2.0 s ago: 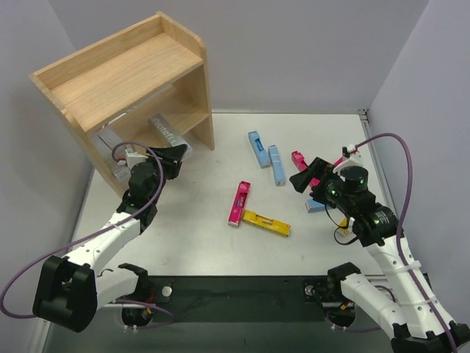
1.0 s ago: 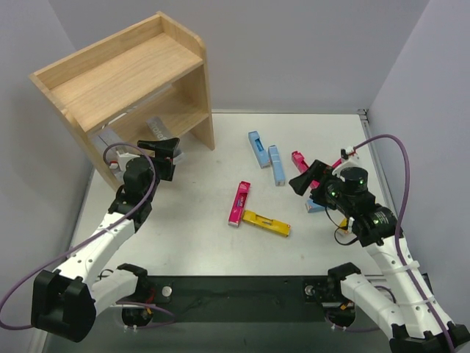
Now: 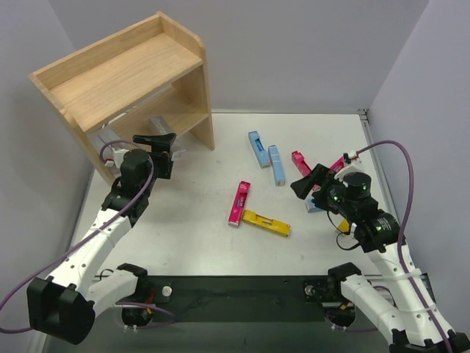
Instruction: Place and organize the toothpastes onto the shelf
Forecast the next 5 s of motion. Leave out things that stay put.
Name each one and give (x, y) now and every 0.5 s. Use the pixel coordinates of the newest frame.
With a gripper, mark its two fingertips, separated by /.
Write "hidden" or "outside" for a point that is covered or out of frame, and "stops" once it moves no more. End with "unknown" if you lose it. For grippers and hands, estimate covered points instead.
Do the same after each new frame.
silver toothpaste box: (167, 138) (174, 138) (198, 159) (220, 182) (220, 182) (219, 182) (220, 184) (233, 188) (248, 198) (256, 203) (255, 207)
robot's left gripper: (172, 157)/(173, 134) (172, 155)/(173, 139) (166, 150)/(169, 134) (189, 166)/(212, 161) (165, 166)/(192, 169) (150, 170)/(178, 178) (158, 177)/(183, 192) (186, 181)/(201, 207) (225, 184)/(228, 210) (238, 177)/(239, 202) (242, 179)/(242, 202)
robot's right gripper: (293, 185)/(312, 193) (292, 188)/(311, 196) (291, 192)/(309, 199) (282, 202)/(302, 204) (227, 196)/(246, 186) (217, 191)/(231, 181) (218, 199)/(223, 196) (237, 200)/(242, 196) (251, 212)/(256, 209) (256, 215)/(262, 212) (253, 219)/(258, 216)

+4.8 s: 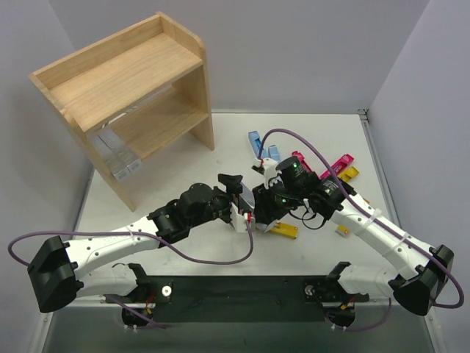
silver toothpaste box: (256, 207) (254, 207) (250, 202) (246, 193) (241, 179) (241, 168) (249, 167) (251, 167) (255, 169) stops
robot's left gripper: (242, 177)/(242, 202) (241, 182)/(241, 200) (236, 188)/(238, 200) (231, 196)/(237, 208) (241, 197)/(249, 202) (252, 193)/(256, 195) (260, 194)/(263, 196) (263, 193)/(266, 196) (238, 183)/(258, 196) (232, 190)/(259, 197) (237, 188)/(262, 191)
robot's right gripper: (254, 220)/(259, 216) (253, 220)/(258, 216) (251, 218)/(263, 208) (264, 195)/(281, 184) (250, 185)/(262, 177) (243, 167)/(248, 163) (245, 159)/(248, 156) (246, 157)/(247, 156) (250, 156)/(254, 158) (258, 154)/(263, 158) (256, 153)/(261, 157)

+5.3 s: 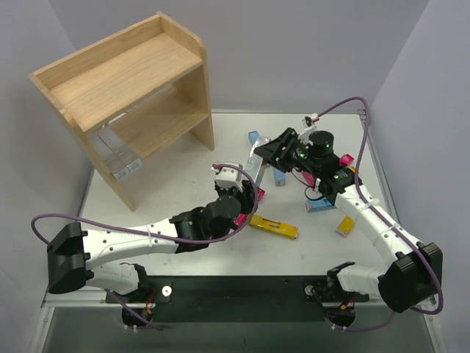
silver toothpaste box: (255, 165) (217, 152) (171, 134) (149, 126) (144, 127) (140, 130) (135, 133) (131, 142) stops
robot's left gripper: (243, 186)/(258, 188) (213, 175)/(228, 173) (166, 158)/(180, 152) (149, 149)/(163, 143) (145, 144)/(158, 137) (143, 152)/(156, 145) (140, 155)/(154, 147) (137, 154)/(158, 144) (148, 136)/(172, 137) (147, 124)/(162, 135) (135, 122)/(148, 135)
robot's right gripper: (255, 151)/(260, 156) (274, 146)/(286, 159) (281, 165)/(297, 173) (279, 174)/(298, 178) (278, 178)/(298, 180) (278, 178)/(298, 180) (278, 178)/(298, 180) (277, 179)/(297, 181) stops

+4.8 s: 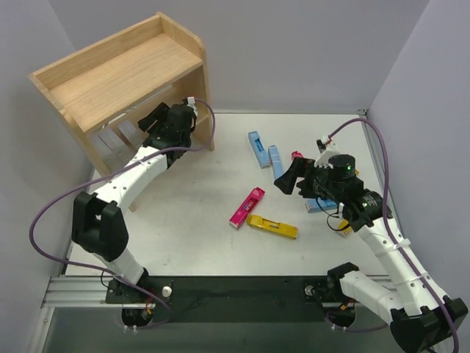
robot's left gripper: (139, 121)/(153, 134) (128, 123)/(140, 136) (123, 122)/(137, 137) (145, 120)/(159, 135) (149, 136)/(165, 153) (136, 144)/(152, 159) (133, 143)/(149, 158) (137, 144)/(160, 158) (192, 185)/(215, 196) (231, 205)/(249, 220) (229, 211)/(243, 222)
robot's right gripper: (276, 182)/(296, 184) (276, 182)/(296, 184) (275, 183)/(294, 184) (275, 183)/(294, 185) (275, 183)/(294, 185) (275, 183)/(294, 185) (275, 183)/(294, 185) (275, 185)/(295, 186) (281, 193)/(302, 197) (284, 197)/(305, 202) (286, 199)/(307, 204)

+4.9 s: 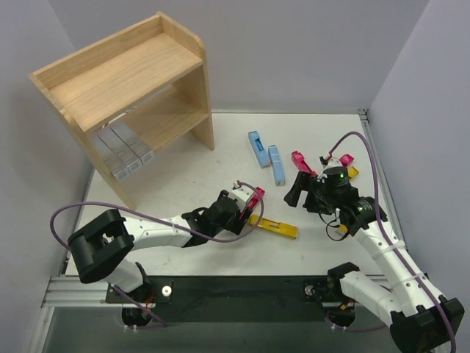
pink toothpaste box: (247, 207) (247, 207) (247, 207) (222, 163) (190, 129) (176, 113) (173, 111) (172, 112) (174, 113) stops
robot's left gripper: (230, 209)/(245, 220) (229, 216)/(243, 227) (235, 215)/(243, 222) (220, 187)/(231, 191) (187, 143)/(199, 141) (175, 133)/(186, 130) (172, 121)/(187, 115) (172, 117)/(197, 112) (166, 128)/(189, 126) (169, 129)/(189, 134) (170, 127)/(187, 133)
robot's right gripper: (286, 198)/(307, 203) (287, 199)/(308, 204) (287, 199)/(308, 204) (287, 199)/(309, 204) (290, 199)/(312, 202) (294, 201)/(316, 203) (294, 201)/(317, 204) (295, 201)/(317, 204) stops

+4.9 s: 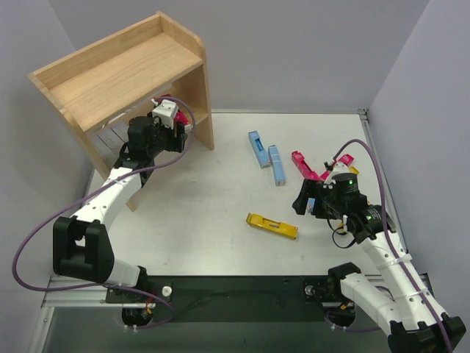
pink toothpaste box: (176, 112) (174, 108) (174, 106) (172, 106) (170, 105) (168, 104) (168, 104) (169, 104) (169, 103) (168, 98) (171, 96)
robot's left gripper: (170, 129)/(187, 135) (172, 120)/(189, 127) (179, 114)/(195, 123) (176, 117)/(193, 124) (161, 112)/(173, 112) (161, 111)/(172, 113) (161, 110)/(169, 117) (156, 111)/(162, 120) (145, 109)/(150, 117) (146, 96)/(151, 104) (153, 96)/(159, 102)

